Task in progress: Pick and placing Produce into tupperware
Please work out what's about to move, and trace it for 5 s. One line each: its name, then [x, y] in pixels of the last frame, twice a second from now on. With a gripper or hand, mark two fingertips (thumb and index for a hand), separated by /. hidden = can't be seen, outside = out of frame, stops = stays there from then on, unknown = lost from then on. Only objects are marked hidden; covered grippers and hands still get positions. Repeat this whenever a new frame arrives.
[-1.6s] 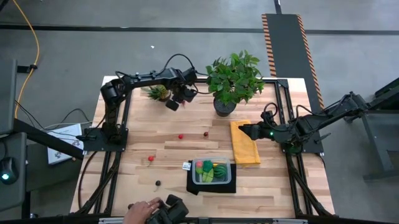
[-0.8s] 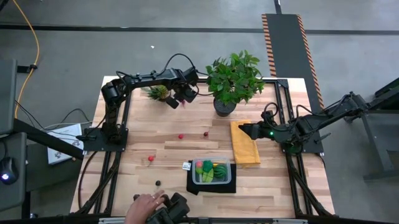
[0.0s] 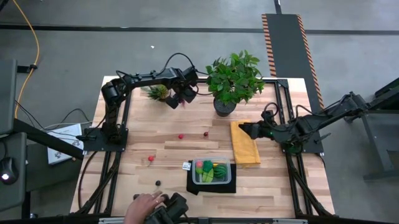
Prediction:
robot's right gripper: [239, 125]/[243, 124] [232, 129]/[238, 128] stops

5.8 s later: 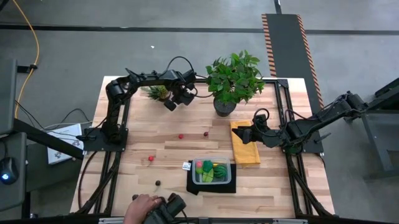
human hand: [161, 200]/[157, 197] [162, 205]/[158, 201] [163, 210]/[159, 206] [163, 213]/[160, 209] outside outside outside outside outside outside outside
robot's left gripper: [183, 100]/[181, 102] [183, 98]/[182, 100] [185, 104]/[183, 106] [184, 106]/[183, 108] [181, 114]/[179, 116] [178, 124]/[176, 126] [175, 131]/[173, 133] [181, 133]/[179, 135] [186, 128]/[184, 131] [177, 124]/[175, 127] [165, 127]/[163, 129]

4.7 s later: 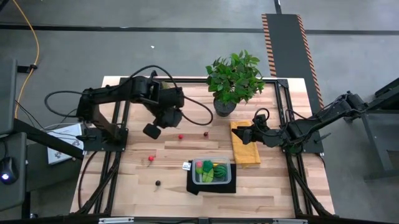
dark red cherry: hidden [166, 141] [178, 146] [191, 153] [197, 158] [200, 162] [201, 165] hidden hidden [200, 176] [200, 176]
robot's left gripper: [173, 123]/[171, 126] [163, 135]/[162, 137] [181, 145]/[180, 147] [196, 152]/[194, 156] [199, 157]/[197, 160] [203, 161]/[201, 164] [201, 164]/[199, 167] [203, 166]/[201, 168] [203, 167]/[201, 169] [204, 166]/[200, 171] [209, 160]/[205, 164]

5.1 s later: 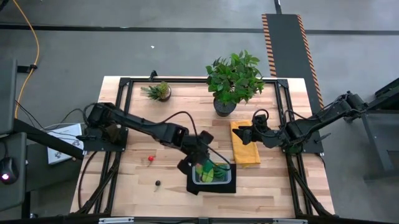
robot's left gripper: [208, 156]/[205, 160] [190, 143]/[188, 146] [173, 142]/[173, 142] [155, 134]/[155, 135] [161, 128]/[161, 129] [171, 131]/[175, 133] [174, 130]/[179, 133] [176, 129]/[181, 132] [177, 133]/[181, 136] stops
robot's right gripper: [232, 130]/[238, 128] [232, 134]/[237, 131] [231, 134]/[237, 131] [231, 134]/[237, 131] [230, 132]/[236, 129] [230, 137]/[234, 133] [230, 141]/[234, 136] [230, 143]/[234, 138] stops

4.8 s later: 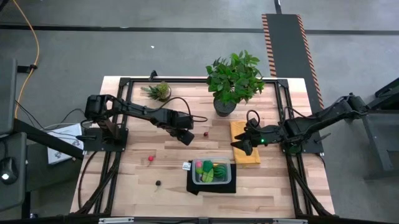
bright red cherry: hidden hidden hidden hidden hidden hidden hidden hidden hidden [158, 126] [169, 137]
robot's left gripper: [179, 133]/[183, 136] [178, 135]/[182, 138] [179, 135]/[183, 138] [179, 135]/[183, 138] [179, 135]/[183, 138] [180, 135]/[182, 137] [180, 137]/[182, 140] [177, 135]/[179, 138] [170, 131]/[171, 134] [160, 127]/[159, 130] [163, 140]/[161, 143]
robot's right gripper: [231, 144]/[234, 138] [231, 144]/[234, 138] [231, 144]/[234, 138] [231, 144]/[234, 138] [231, 144]/[234, 138] [231, 144]/[234, 138] [231, 144]/[234, 138] [230, 143]/[234, 138] [228, 140]/[232, 134] [228, 134]/[232, 131] [228, 132]/[231, 129]

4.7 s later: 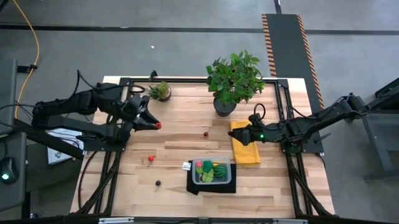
bright red cherry: [158, 126] [176, 144] [193, 162] [203, 166] hidden hidden hidden hidden [199, 177] stops
robot's left gripper: [160, 125]/[158, 128] [170, 151]/[168, 155] [195, 160]/[194, 164] [204, 165]/[204, 169] [204, 169]/[205, 173] [203, 168]/[204, 172] [205, 166]/[206, 174] [196, 155]/[196, 160] [161, 132]/[163, 135] [135, 147]/[139, 148] [144, 160]/[148, 161]
robot's right gripper: [228, 133]/[232, 131] [228, 132]/[231, 129] [227, 139]/[229, 135] [231, 152]/[232, 146] [233, 157]/[234, 150] [233, 157]/[234, 150] [233, 157]/[234, 150] [233, 157]/[234, 150] [233, 157]/[234, 150] [233, 156]/[234, 149] [230, 149]/[231, 143]

